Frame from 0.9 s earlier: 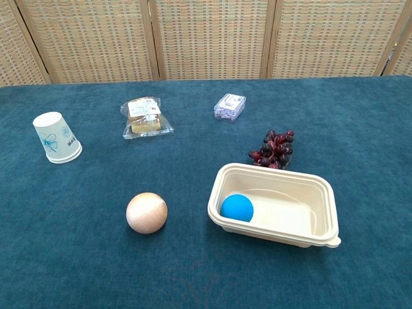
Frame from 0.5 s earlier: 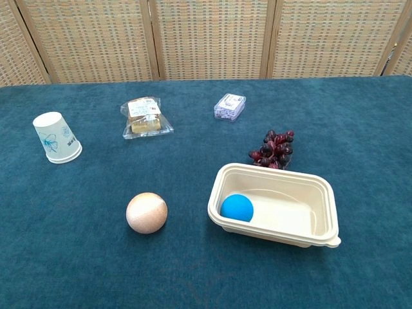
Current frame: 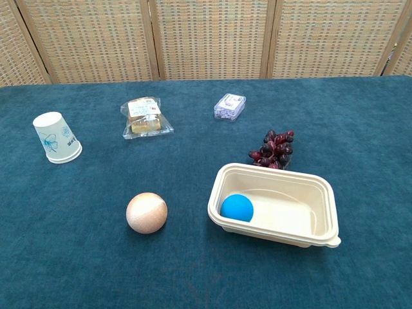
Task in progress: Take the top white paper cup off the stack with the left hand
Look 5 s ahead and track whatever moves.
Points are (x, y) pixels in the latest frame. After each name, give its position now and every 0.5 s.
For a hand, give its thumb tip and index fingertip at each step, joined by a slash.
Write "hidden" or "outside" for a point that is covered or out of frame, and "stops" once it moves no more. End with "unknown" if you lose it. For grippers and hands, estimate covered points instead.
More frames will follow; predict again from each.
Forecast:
white paper cup with blue flowers: (57, 137) (57, 137) (57, 137) (57, 137) (57, 137) (57, 137) (57, 137) (59, 132) (60, 118) (49, 94) (16, 78)
white paper cup with green fern: (59, 140) (59, 140) (59, 140) (59, 140) (59, 140) (59, 140) (59, 140) (62, 138) (66, 136) stops
left robot hand: outside (0, 92)/(7, 62) (1, 97)/(20, 68) (26, 111)/(45, 84) (32, 121)/(49, 95) (37, 128)/(53, 104) (40, 131)/(55, 109) (43, 126)/(55, 107) (43, 111)/(54, 91) (30, 85)/(40, 66) (0, 66)/(7, 47)

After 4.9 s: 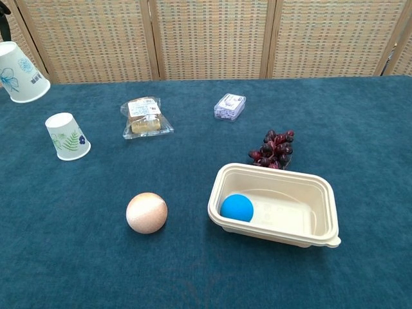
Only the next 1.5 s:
white paper cup with blue flowers: (21, 73) (0, 95) (11, 129) (26, 136)
left robot hand: (0, 62)/(8, 42) (0, 85)/(0, 64) (0, 122)/(3, 103) (9, 129)/(21, 111)

